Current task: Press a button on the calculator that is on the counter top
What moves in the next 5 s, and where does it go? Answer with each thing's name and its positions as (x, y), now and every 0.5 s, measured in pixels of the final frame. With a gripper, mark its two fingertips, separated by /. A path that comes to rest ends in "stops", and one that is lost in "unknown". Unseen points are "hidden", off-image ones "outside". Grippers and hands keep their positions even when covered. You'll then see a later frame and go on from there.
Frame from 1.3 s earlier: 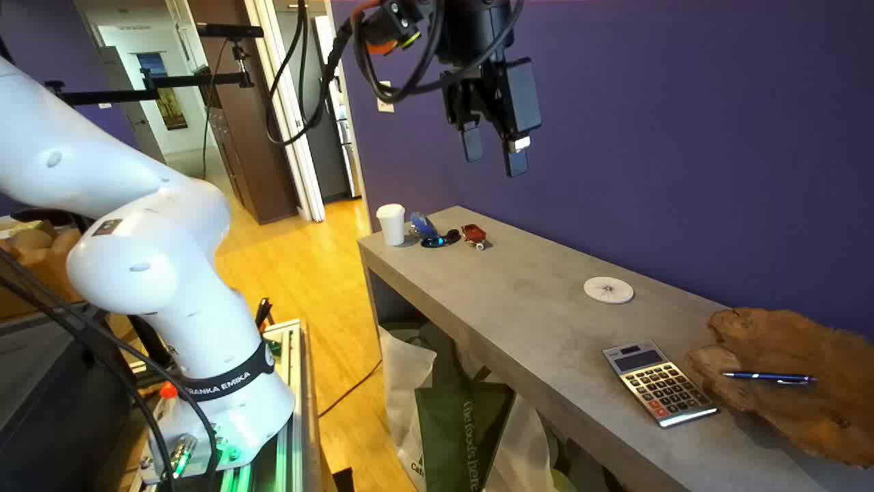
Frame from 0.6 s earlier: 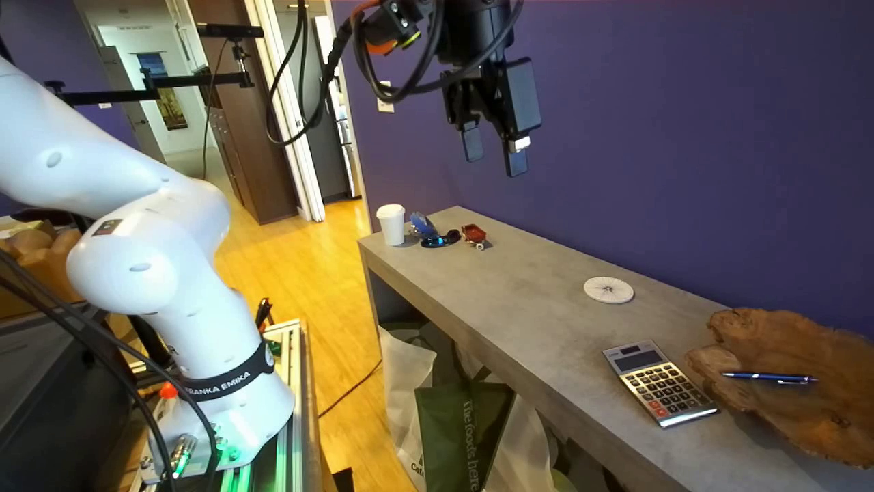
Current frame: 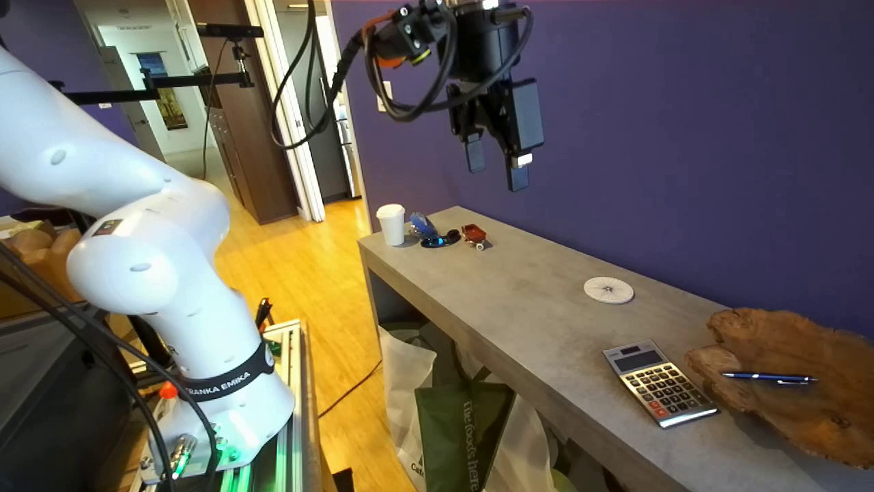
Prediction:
gripper: (521, 188)/(483, 172) (556, 253)/(521, 228) (597, 312)/(581, 296) (625, 343)/(624, 342) (633, 362)/(633, 362) (630, 372)/(629, 371) (638, 379)/(637, 379) (644, 385)/(644, 385) (648, 391)/(647, 391) (652, 391)/(652, 391) (661, 377)/(658, 374)

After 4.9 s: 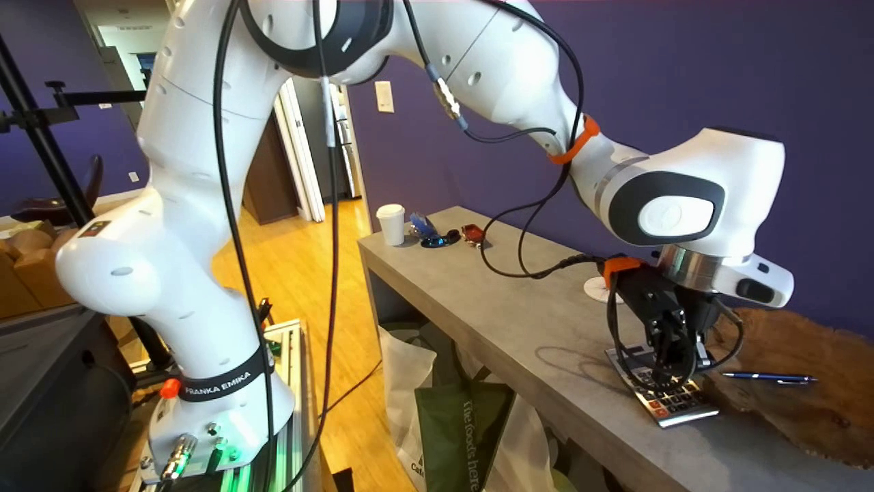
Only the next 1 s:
gripper: (662, 383)/(662, 382) (649, 359)/(631, 339) (608, 338)/(575, 299)

